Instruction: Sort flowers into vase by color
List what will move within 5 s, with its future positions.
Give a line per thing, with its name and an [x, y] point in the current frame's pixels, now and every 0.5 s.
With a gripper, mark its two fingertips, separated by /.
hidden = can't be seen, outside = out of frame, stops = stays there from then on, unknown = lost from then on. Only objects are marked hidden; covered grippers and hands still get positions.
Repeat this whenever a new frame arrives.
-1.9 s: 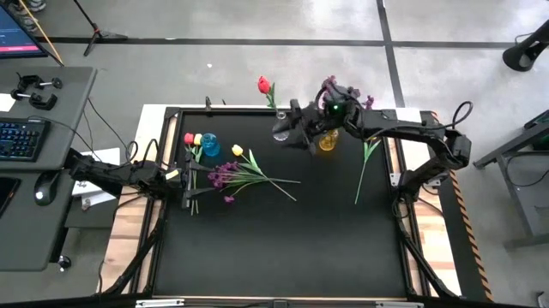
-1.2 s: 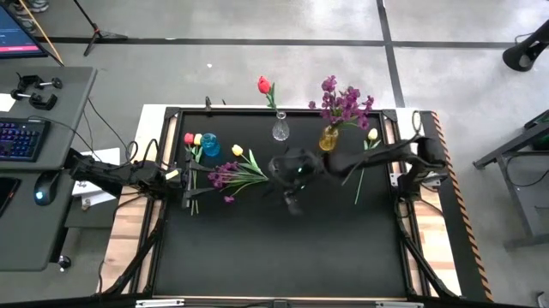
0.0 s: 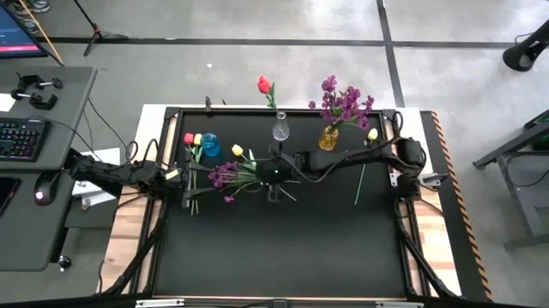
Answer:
purple flower bunch: [239, 178] [239, 177] [239, 175] [239, 174] [240, 176] [240, 183] [244, 117] [255, 126] [282, 140] [289, 136] [295, 131]
right gripper: [260, 175]/[260, 190] [256, 175]/[256, 188] [252, 176]/[252, 185] [251, 178]/[251, 182] [253, 180]/[253, 182] [256, 182]/[256, 185] [265, 126]/[266, 128] [276, 132]/[277, 134] [299, 151]/[300, 154] [305, 148]/[306, 151] [311, 145]/[311, 148]

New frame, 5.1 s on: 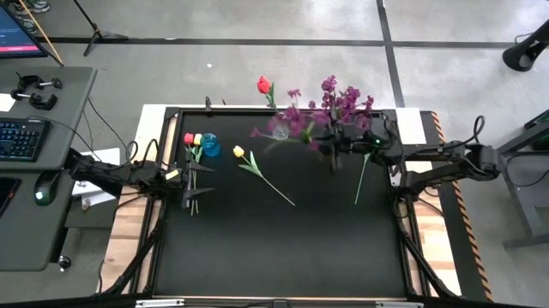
purple flower bunch: [297, 130] [282, 132] [268, 134] [254, 135] [243, 137] [240, 135] [240, 133] [242, 127] [243, 121] [254, 125] [257, 127]
left gripper: [215, 170]/[216, 188] [214, 164]/[214, 182] [213, 159]/[212, 175] [212, 152]/[210, 169] [213, 143]/[211, 160] [227, 144]/[226, 162] [246, 148]/[244, 167] [257, 153]/[256, 164] [254, 152]/[254, 155] [259, 156]/[259, 158] [261, 157]/[261, 159]
right gripper: [312, 145]/[312, 147] [299, 148]/[299, 151] [285, 152]/[285, 154] [273, 155]/[273, 158] [265, 156]/[265, 158] [261, 155]/[261, 158] [259, 154]/[259, 157] [257, 150]/[257, 157] [272, 138]/[272, 151] [260, 147]/[260, 161] [255, 150]/[255, 164]

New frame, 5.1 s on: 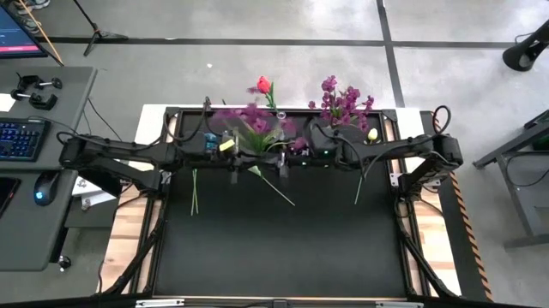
purple flower bunch: [257, 127] [260, 132] [264, 136] [278, 130] [294, 130] [297, 164] [317, 152] [313, 140] [309, 127] [310, 119] [322, 105]
left gripper: [261, 157]/[261, 159] [262, 159]/[262, 161] [265, 159]/[264, 163] [258, 158]/[256, 166] [233, 163]/[232, 172] [226, 166]/[226, 174] [226, 161]/[226, 170] stops
right gripper: [255, 150]/[255, 164] [256, 152]/[256, 163] [259, 156]/[259, 158] [266, 149]/[266, 152] [283, 148]/[283, 151] [293, 178]/[294, 180] [306, 163]/[307, 166] [312, 148]/[312, 151] [318, 133]/[317, 136] [323, 125]/[322, 128] [333, 118]/[332, 120]

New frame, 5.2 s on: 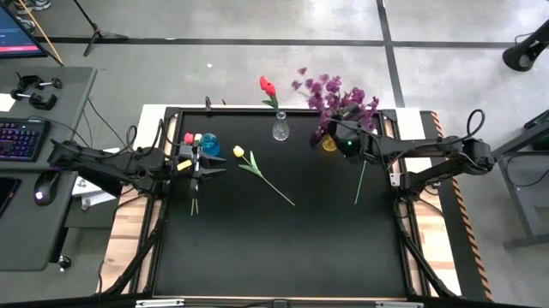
purple flower bunch: [327, 100] [337, 96] [341, 98] [345, 102] [343, 108] [341, 114] [336, 116] [329, 121] [325, 125] stops
purple flower bunch: [347, 107] [348, 108] [350, 111] [353, 114] [355, 118] [353, 119] [351, 120] [346, 121] [343, 121] [340, 121] [338, 121]
yellow glass vase: [331, 139] [332, 140] [334, 142] [336, 144] [336, 145] hidden hidden hidden [324, 155] stops
right gripper: [337, 115]/[335, 116] [342, 114]/[341, 115] [346, 116]/[344, 117] [348, 119]/[346, 120] [347, 125]/[344, 125] [344, 129]/[341, 129] [342, 131]/[339, 131] [338, 133]/[333, 133] [335, 133]/[327, 135] [336, 132]/[328, 140] [341, 131]/[334, 145]

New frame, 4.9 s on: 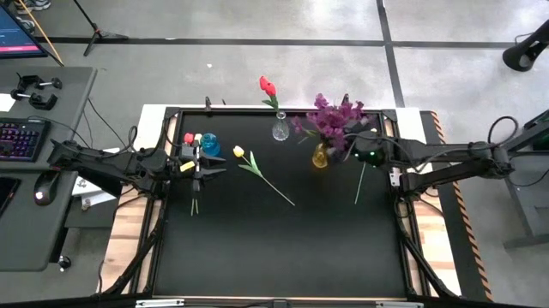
purple flower bunch: [325, 127] [333, 131] [333, 136] [333, 140] [332, 144] [331, 145] stops
left gripper: [226, 159]/[226, 169] [226, 159]/[226, 169] [226, 159]/[226, 169] [226, 159]/[226, 169] [227, 160]/[227, 170] [229, 161]/[229, 170] [232, 162]/[232, 171] [240, 163]/[236, 173] [208, 166]/[202, 169] [206, 163]/[197, 164] [205, 165]/[195, 165]
right gripper: [340, 131]/[332, 145] [348, 129]/[341, 146] [348, 136]/[342, 154] [348, 142]/[342, 161] [352, 144]/[347, 161] [363, 139]/[360, 152] [371, 135]/[369, 144] [366, 138]/[366, 147] [365, 139]/[364, 148] [347, 144]/[346, 152] [333, 152]/[332, 159]

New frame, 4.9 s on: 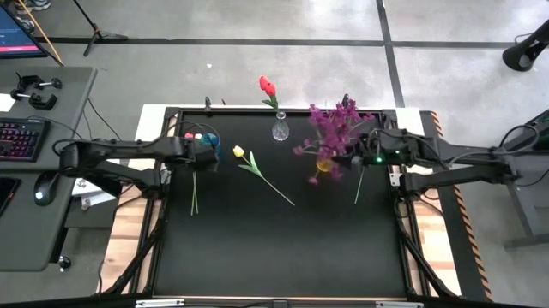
blue glass vase: [210, 145] [210, 145] [210, 145] [210, 145] [210, 145] [211, 145] [211, 147] [218, 149] [224, 150] stops
yellow tulip: [196, 164] [196, 164] [196, 164] [196, 165] [196, 165] [196, 167] [197, 172] [199, 172] [199, 171] [204, 191] [205, 196]
left gripper: [205, 164]/[195, 164] [204, 169]/[194, 169] [203, 170]/[194, 170] [201, 170]/[194, 170] [199, 170]/[195, 170] [198, 170]/[195, 170] [199, 171]/[196, 171] [201, 170]/[196, 169] [195, 169]/[190, 163] [188, 171]/[180, 165] [199, 185]/[189, 180]
right gripper: [333, 152]/[332, 159] [335, 151]/[334, 159] [344, 169]/[346, 176] [328, 195]/[330, 202] [312, 222]/[314, 228] [303, 238]/[305, 243] [303, 238]/[305, 243] [302, 236]/[303, 241] stops

